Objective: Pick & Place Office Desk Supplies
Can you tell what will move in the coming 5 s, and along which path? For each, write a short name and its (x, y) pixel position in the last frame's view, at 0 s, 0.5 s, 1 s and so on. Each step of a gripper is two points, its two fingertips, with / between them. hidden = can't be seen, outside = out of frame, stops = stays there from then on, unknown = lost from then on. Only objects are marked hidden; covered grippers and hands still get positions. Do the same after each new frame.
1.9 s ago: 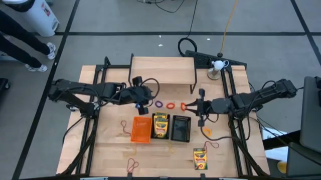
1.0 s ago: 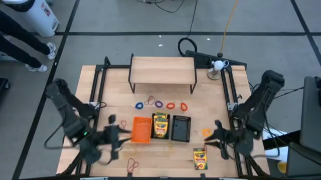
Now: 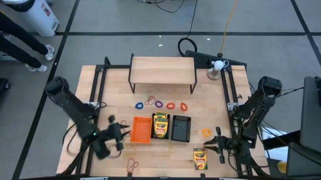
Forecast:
yellow crayon box: (200, 159) (200, 159) (200, 159) (200, 159) (200, 159) (200, 159) (200, 159) (200, 159) (200, 157) (199, 151) (199, 145)
robot's left gripper: (131, 127)/(132, 131) (137, 127)/(137, 131) (139, 127)/(138, 130) (137, 107)/(138, 110) stops
robot's right gripper: (204, 147)/(204, 145) (201, 144)/(201, 142) (201, 144)/(201, 142) (199, 141)/(198, 139) (199, 141)/(199, 139) (201, 146)/(201, 145) (200, 150)/(200, 148) (201, 163)/(201, 163) (200, 166)/(200, 166) (197, 153)/(197, 153) (198, 147)/(198, 147)

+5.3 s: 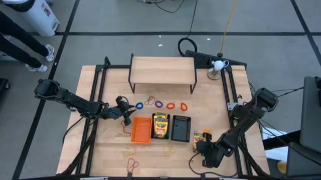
red rubber band: hidden hidden hidden hidden hidden hidden hidden (197, 133) (191, 120) (182, 125) (177, 124)
robot's right gripper: (197, 152)/(197, 152) (199, 150)/(199, 150) (200, 141)/(201, 140) (199, 141)/(201, 137) (202, 143)/(203, 139) (203, 140)/(203, 140) (203, 138)/(203, 138) (200, 125)/(200, 125) (192, 119)/(192, 119) (182, 123)/(182, 123) (178, 121)/(178, 121)

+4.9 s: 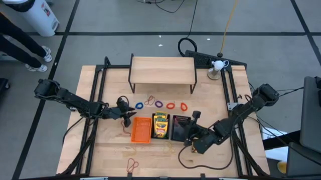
yellow crayon box: (199, 143) (199, 143) (199, 143) (199, 143) (199, 143) (199, 143) (198, 143) (195, 144) (192, 145) stops
red rubber band: (178, 123) (177, 126) (177, 131) (178, 132) (178, 132) (178, 132) (178, 132) (178, 132) (177, 131) stops
robot's left gripper: (135, 110)/(137, 113) (135, 112)/(137, 115) (136, 111)/(137, 115) (138, 108)/(139, 112) (149, 114)/(149, 119) (157, 114)/(157, 119) (156, 112)/(156, 117) (156, 110)/(156, 115) stops
robot's right gripper: (179, 121)/(179, 121) (178, 122)/(178, 122) (178, 128)/(179, 124) (180, 134)/(182, 128) (190, 143)/(191, 139) (201, 149)/(201, 148) (203, 149)/(204, 148) (198, 150)/(200, 149) (198, 148)/(198, 148) (196, 146)/(196, 146) (196, 141)/(196, 141)

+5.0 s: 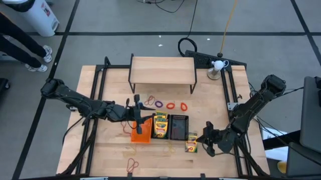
robot's left gripper: (156, 110)/(156, 115) (155, 98)/(157, 102) (155, 96)/(157, 101) (155, 96)/(157, 101) (155, 97)/(157, 101) (155, 97)/(157, 101) (155, 97)/(157, 101) (155, 99)/(157, 104) stops
robot's right gripper: (196, 141)/(196, 141) (197, 132)/(197, 131) (199, 138)/(198, 132) (197, 139)/(196, 133) (197, 139)/(196, 133) (197, 139)/(196, 134) (195, 140)/(194, 135) (195, 140)/(194, 135) (194, 137)/(194, 137) (196, 135)/(196, 135) (200, 133)/(200, 133)

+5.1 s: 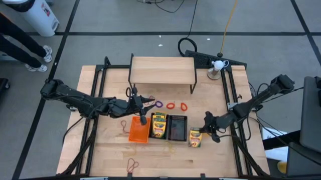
yellow crayon box: (195, 137) (195, 136) (191, 132) (187, 131) (181, 129) (173, 128) (165, 128) (162, 128) (161, 127) stops
robot's right gripper: (200, 132)/(200, 132) (200, 130)/(200, 130) (196, 128)/(196, 128) (194, 125)/(194, 125) (188, 124)/(188, 124) (179, 123)/(179, 123) (170, 124)/(170, 124) (168, 119)/(168, 119) (168, 119)/(168, 119) (168, 124)/(167, 120) (174, 122)/(173, 117)

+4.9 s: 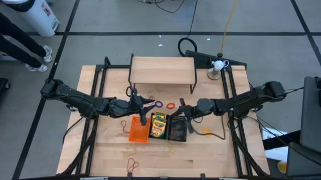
robot's left gripper: (155, 100)/(157, 105) (155, 95)/(157, 100) (155, 93)/(157, 97) (154, 86)/(157, 90) (155, 90)/(157, 94) (157, 101)/(158, 106) (156, 97)/(157, 102) stops
robot's right gripper: (171, 123)/(169, 117) (183, 118)/(182, 113) (183, 109)/(184, 105) (183, 109)/(184, 105) (184, 115)/(184, 112) (183, 133)/(183, 130) (180, 125)/(180, 125) (185, 122)/(185, 122) (184, 128)/(184, 128) (184, 126)/(184, 126) (187, 126)/(187, 126)

